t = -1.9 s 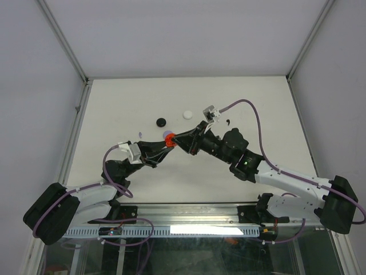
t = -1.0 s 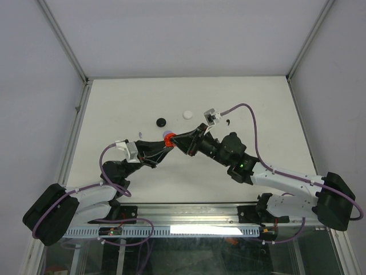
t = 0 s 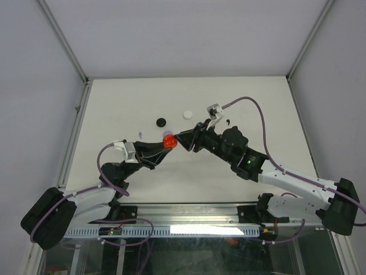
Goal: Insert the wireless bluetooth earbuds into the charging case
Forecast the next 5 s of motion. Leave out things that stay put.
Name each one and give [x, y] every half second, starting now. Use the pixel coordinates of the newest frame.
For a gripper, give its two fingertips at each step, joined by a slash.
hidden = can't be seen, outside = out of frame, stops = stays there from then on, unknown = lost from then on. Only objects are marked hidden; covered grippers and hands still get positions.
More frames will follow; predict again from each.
red charging case: [170, 141] [172, 146] [176, 148] [189, 144] [207, 153] stops
white charging case: [188, 115] [188, 115] [188, 115] [188, 115] [188, 115] [188, 115] [188, 115] hidden hidden hidden [186, 143]
robot's left gripper: [169, 143]/[171, 146] [173, 148]/[175, 152] [177, 148]/[178, 151] [188, 146]/[190, 147] [205, 156]/[207, 156] [203, 151]/[211, 152] [181, 131]/[192, 133] [183, 110]/[194, 115] [186, 113]/[194, 118] [180, 127]/[187, 131] [183, 137]/[189, 143]
robot's right gripper: [174, 135]/[180, 133] [167, 147]/[177, 137] [169, 154]/[175, 143] [184, 142]/[198, 134] [206, 137]/[223, 133] [209, 136]/[227, 133] [208, 138]/[226, 134] [206, 139]/[224, 135] [206, 139]/[224, 135] [204, 142]/[221, 138] [193, 139]/[207, 137]

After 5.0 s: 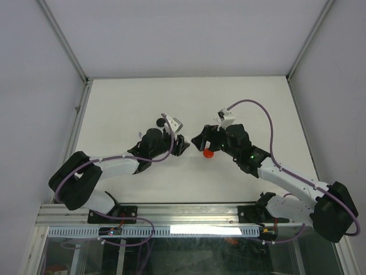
robot's left gripper: [182, 138]/[189, 143] [185, 136]/[190, 144] [188, 140]/[191, 151] [188, 141]/[191, 152] [188, 142]/[191, 152] [181, 137]/[189, 154] [173, 135]/[180, 147] [184, 143]/[186, 150] stops
robot's right gripper: [192, 140]/[206, 137] [189, 141]/[200, 139] [186, 138]/[195, 133] [186, 147]/[192, 143] [188, 146]/[189, 145] [188, 146]/[190, 144] [190, 140]/[191, 138] [188, 140]/[189, 138] [186, 143]/[187, 141] stops

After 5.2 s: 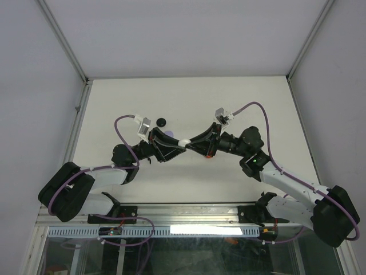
white charging case: [184, 143] [183, 144] [182, 147] [181, 150] [180, 152] [180, 153] [180, 151] [180, 152] [181, 152] [180, 156] [181, 158]
robot's left gripper: [186, 144]/[186, 148] [186, 145]/[186, 148] [183, 148]/[184, 152] [183, 154]/[183, 159] [180, 153]/[181, 157] [180, 152]/[182, 156] [181, 151]/[182, 154] [181, 151]/[182, 154] [182, 154]/[182, 157] [181, 156]/[181, 160] [180, 159]/[181, 164]
robot's right gripper: [186, 144]/[187, 142] [186, 145]/[186, 142] [184, 148]/[185, 143] [183, 145]/[185, 140] [181, 144]/[183, 140] [180, 148]/[181, 144] [181, 151]/[183, 147] [181, 151]/[183, 147] [183, 152]/[184, 148] [181, 154]/[185, 143] [181, 148]/[185, 138]

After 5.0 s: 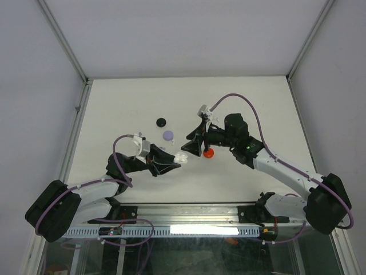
white charging case: [181, 158] [176, 151] [164, 139] [160, 139] [165, 143] [168, 146] [169, 147] [169, 147] [169, 145] [169, 140] [169, 140]
first white earbud: [216, 119] [216, 119] [216, 119] hidden [216, 119] [216, 119] [216, 119] [216, 119] hidden hidden [174, 137]
robot's left gripper: [180, 160]/[181, 164] [177, 153]/[178, 157] [161, 141]/[164, 142] [159, 142]/[162, 144] [164, 146]/[167, 148] [167, 148]/[170, 151] [168, 149]/[171, 152] [168, 149]/[171, 152] [168, 147]/[170, 150] [168, 142]/[170, 146] [168, 140]/[170, 144]
robot's right gripper: [181, 148]/[186, 138] [181, 144]/[188, 135] [176, 141]/[183, 136] [190, 131]/[198, 126] [214, 111]/[223, 109] [214, 118]/[220, 117] [214, 118]/[219, 117] [215, 119]/[217, 119] [208, 131]/[210, 130] [193, 125]/[195, 124] [180, 134]/[182, 132]

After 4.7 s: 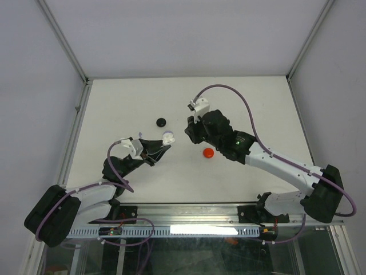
white charging case: [168, 139] [169, 140] [169, 141] [169, 141] [168, 140] [164, 137] [153, 134] [147, 131] [147, 132] [148, 133] [150, 134]
first white earbud: hidden [174, 137] [170, 141] [167, 143] [166, 143] hidden hidden hidden hidden hidden hidden
robot's left gripper: [168, 141]/[170, 144] [169, 141]/[171, 145] [170, 144]/[172, 148] [170, 143]/[172, 148] [168, 141]/[171, 146] [163, 138]/[165, 142] [150, 134]/[154, 136] [147, 133]/[150, 135] [147, 134]/[151, 135] stops
robot's right gripper: [186, 129]/[189, 128] [175, 138]/[177, 136] [167, 142]/[168, 140] [166, 144]/[168, 142] [165, 144]/[169, 140] [166, 139]/[174, 131] [175, 138]/[184, 133] [171, 138]/[177, 135] [170, 141]/[175, 138] [178, 143]/[179, 142] [190, 153]/[194, 152]

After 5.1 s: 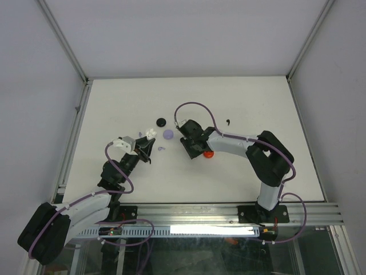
white charging case: [151, 134] [154, 135] [158, 137] [162, 138] [165, 139] [168, 140] [169, 140] [170, 140] [170, 140] stops
robot's left gripper: [150, 136]/[154, 138] [152, 137]/[156, 139] [156, 139]/[160, 141] [163, 140]/[165, 144] [168, 140]/[170, 144] [171, 142]/[172, 145] [171, 142]/[173, 145] [171, 142]/[173, 145] [171, 142]/[173, 145] [171, 141]/[172, 145] [169, 139]/[171, 143]
robot's right gripper: [192, 155]/[196, 153] [191, 154]/[194, 152] [193, 149]/[195, 148] [189, 135]/[191, 134] [182, 133]/[184, 131] [174, 134]/[175, 132] [171, 137]/[172, 134] [170, 139]/[171, 136] [168, 142]/[170, 138] [168, 144]/[172, 137] [170, 143]/[182, 127]

